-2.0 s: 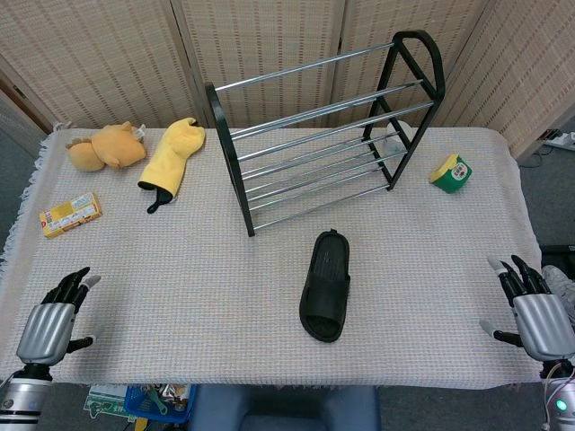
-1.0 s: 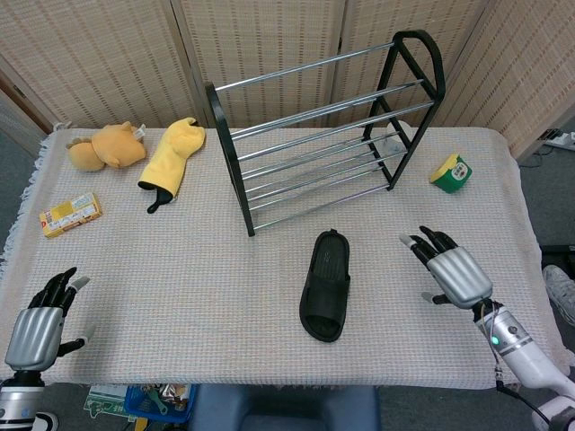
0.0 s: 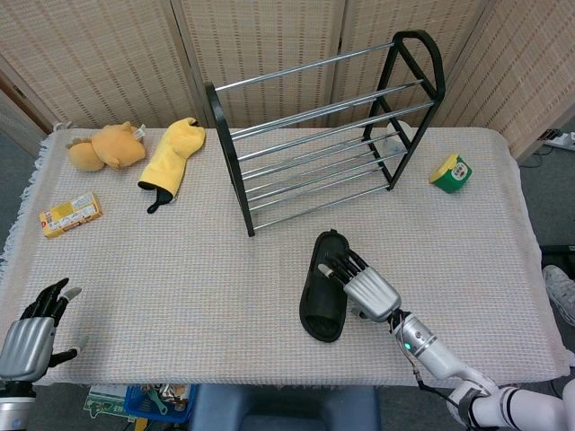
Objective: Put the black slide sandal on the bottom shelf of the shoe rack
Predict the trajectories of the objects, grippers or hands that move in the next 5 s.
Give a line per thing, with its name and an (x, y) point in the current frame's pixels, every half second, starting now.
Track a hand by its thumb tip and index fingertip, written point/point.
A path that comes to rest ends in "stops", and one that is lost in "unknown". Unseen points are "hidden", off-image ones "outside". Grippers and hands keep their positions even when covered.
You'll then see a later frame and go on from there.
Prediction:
black slide sandal: (325, 286) (312, 287) (309, 286) (309, 286) (309, 286) (309, 286) (310, 277) (336, 249) (340, 222) (327, 204) (324, 192)
left robot hand: (86, 338)/(81, 290) (83, 341)/(76, 293) (82, 343)/(75, 295) (88, 344)/(84, 295) (85, 344)/(80, 296) (85, 344)/(81, 295) (84, 344)/(79, 296) (90, 344)/(85, 295) (90, 345)/(87, 296) (82, 348)/(77, 300) (78, 352)/(72, 303)
right robot hand: (351, 310)/(319, 267) (312, 316)/(277, 272) (327, 303)/(291, 257) (347, 286)/(312, 242) (346, 284)/(310, 246) (346, 285)/(314, 248) (346, 278)/(322, 245) (374, 261)/(358, 220) (374, 242)/(366, 200) (357, 227)/(357, 185) (352, 216)/(356, 176)

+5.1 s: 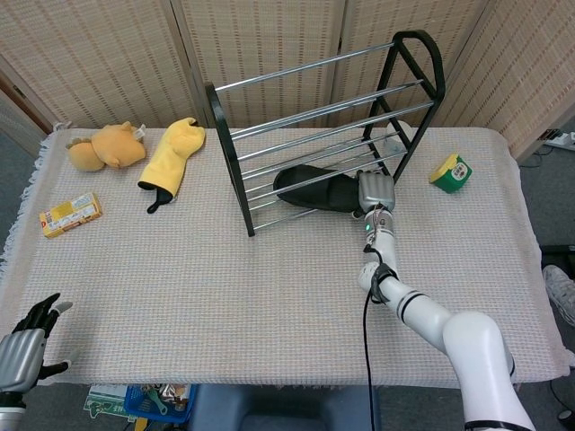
black slide sandal: (324, 190) (318, 185) (311, 187) (311, 187) (309, 183) (306, 181) (307, 181) (306, 181) (306, 177) (308, 169) (308, 169)
left robot hand: (77, 352)/(72, 304) (73, 355)/(68, 307) (76, 358)/(71, 310) (80, 357)/(75, 310) (82, 357)/(78, 310) (85, 356)/(82, 309) (85, 356)/(82, 309) (83, 359)/(79, 311) (83, 360)/(79, 312) (87, 358)/(83, 311) (88, 351)/(84, 302)
right robot hand: (351, 215)/(356, 175) (342, 212)/(348, 175) (336, 207)/(343, 165) (345, 213)/(349, 172) (348, 222)/(347, 178) (344, 229)/(337, 184) (342, 231)/(331, 186) (350, 222)/(343, 178) (349, 225)/(341, 181) (348, 231)/(336, 187) (370, 234)/(361, 192)

